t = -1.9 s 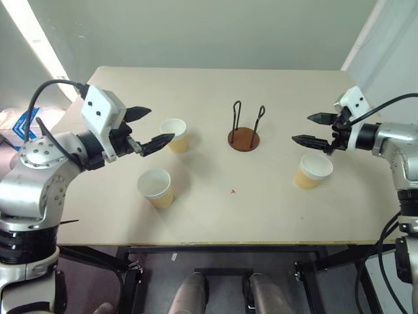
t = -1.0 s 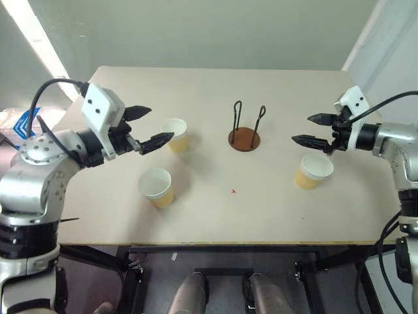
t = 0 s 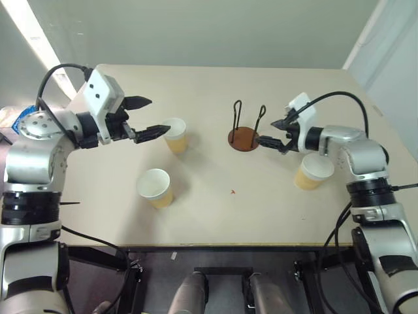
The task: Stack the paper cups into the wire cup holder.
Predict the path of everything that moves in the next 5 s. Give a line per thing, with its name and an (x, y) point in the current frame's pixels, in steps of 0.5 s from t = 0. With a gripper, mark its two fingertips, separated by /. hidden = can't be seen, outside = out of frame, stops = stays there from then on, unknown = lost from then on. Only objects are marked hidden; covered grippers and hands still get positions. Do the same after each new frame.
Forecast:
wire cup holder with wooden base: (245, 129) (245, 129) (245, 128) (244, 155) (236, 171) (233, 177) stops
left gripper: (153, 101)/(171, 127) (154, 102)/(172, 127) (159, 97)/(176, 123) (185, 120)/(193, 149) (196, 131)/(202, 162) (198, 135)/(203, 165) (193, 143)/(198, 174) (182, 157)/(186, 191) (171, 172)/(173, 208) (157, 180)/(159, 218) (158, 190)/(163, 215)
right gripper: (270, 124)/(255, 139) (260, 114)/(242, 127) (253, 118)/(247, 122) (253, 146)/(250, 149) (243, 163)/(241, 166) (251, 167)/(244, 182) (270, 159)/(262, 182) (277, 151)/(269, 174) (283, 142)/(276, 166) (285, 139)/(278, 164) (285, 139)/(278, 167)

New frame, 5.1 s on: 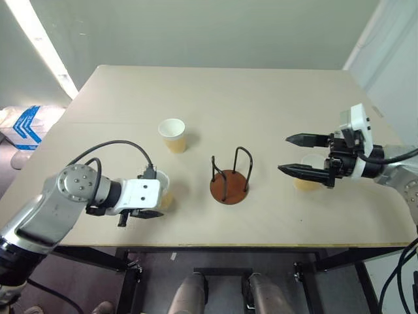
yellow and white paper cup: (156, 188) (158, 168) (180, 124) (220, 122) (234, 143) (238, 169) (236, 174) stops
yellow and white paper cup: (313, 171) (313, 171) (313, 171) (313, 171) (316, 172) (320, 174) (321, 175) (321, 175) (318, 173) (304, 147) (254, 134)
left gripper: (159, 192)/(165, 214) (159, 172)/(165, 183) (178, 127)/(187, 139) (216, 123)/(224, 137) (236, 135)/(237, 152) (250, 150)/(241, 169) (247, 99)/(241, 132) (210, 112)/(214, 141) (195, 120)/(201, 148) (177, 128)/(183, 154) (181, 132)/(186, 156)
right gripper: (285, 139)/(278, 167) (285, 143)/(281, 173) (278, 141)/(276, 181) (282, 130)/(276, 167) (287, 129)/(278, 165) (293, 129)/(282, 164) (307, 147)/(294, 177) (317, 162)/(311, 191) (317, 173)/(314, 182) (310, 152)/(303, 160) (259, 145)/(256, 153)

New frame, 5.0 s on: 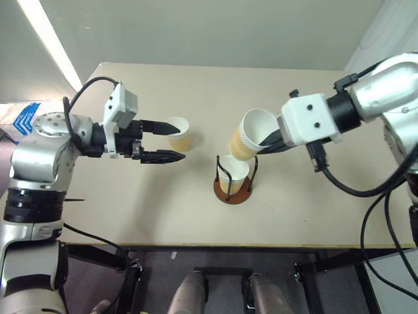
yellow and white paper cup: (254, 134) (245, 147) (239, 158) (234, 170) stops
yellow and white paper cup: (180, 134) (180, 134) (180, 134) (180, 134) (180, 134) (180, 134) (178, 134) (198, 119) (220, 120) (239, 132) (239, 145)
left gripper: (181, 132)/(186, 156) (181, 132)/(186, 156) (181, 129)/(187, 153) (178, 119)/(185, 143) (172, 121)/(176, 141) (176, 129)/(178, 144) (178, 135)/(181, 145) (198, 123)/(204, 134) (216, 124)/(223, 137) (234, 134)/(240, 149) (228, 117)/(234, 139)
right gripper: (259, 145)/(256, 153) (250, 157)/(248, 164) (244, 150)/(244, 164) (240, 91)/(242, 133) (264, 85)/(252, 119) (271, 88)/(259, 122) (273, 92)/(262, 128) (285, 114)/(279, 151) (293, 133)/(289, 172) (298, 139)/(294, 179) (304, 139)/(296, 174)

